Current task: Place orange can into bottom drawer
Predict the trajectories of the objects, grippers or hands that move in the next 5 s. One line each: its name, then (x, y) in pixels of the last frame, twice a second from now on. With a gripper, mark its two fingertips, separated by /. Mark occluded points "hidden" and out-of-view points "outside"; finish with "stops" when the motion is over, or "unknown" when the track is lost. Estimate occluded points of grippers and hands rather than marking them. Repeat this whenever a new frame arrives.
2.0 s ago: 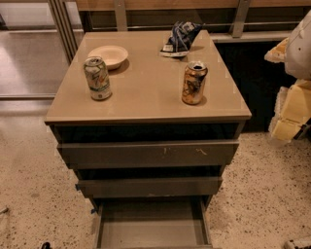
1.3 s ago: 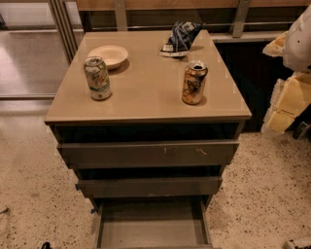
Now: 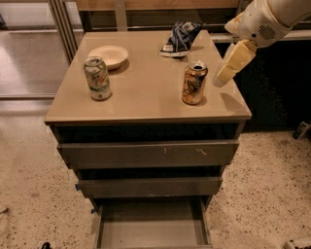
orange can: (194, 83) (194, 83) (194, 83) (194, 83) (193, 84) (192, 85) (194, 86) (201, 88) (211, 98) (209, 108) (203, 142)
robot gripper: (216, 84)/(225, 27) (203, 83)/(215, 32) (194, 86)/(207, 40) (187, 92)/(201, 48) (183, 91)/(193, 59) (182, 88)/(188, 67) (185, 88)/(190, 67) (191, 91)/(195, 69) (200, 101)/(204, 77) (198, 112)/(201, 89) (193, 146)/(194, 123)

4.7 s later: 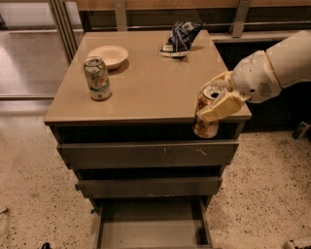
orange can: (208, 112) (200, 157) (197, 174) (195, 180) (193, 190) (187, 203) (184, 210) (181, 214) (178, 220) (175, 226) (172, 227)
robot gripper: (198, 115)/(200, 92) (190, 161)/(191, 138) (187, 179)/(188, 156) (185, 185)/(186, 163) (183, 197)/(184, 175) (179, 210)/(180, 189) (176, 216)/(177, 196) (175, 220)/(175, 201) (172, 227)/(172, 208) (169, 233)/(170, 215) (166, 235)/(167, 217)

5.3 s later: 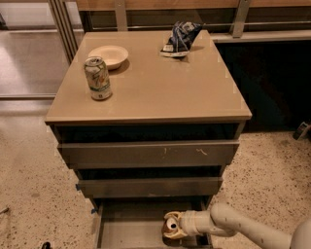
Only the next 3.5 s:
robot gripper: (164, 235)/(165, 217) (162, 232)/(162, 214) (160, 230)/(160, 213) (161, 230)/(161, 213) (161, 231)/(161, 214) (161, 231)/(161, 214) (161, 231)/(161, 214) (165, 241)/(165, 205)

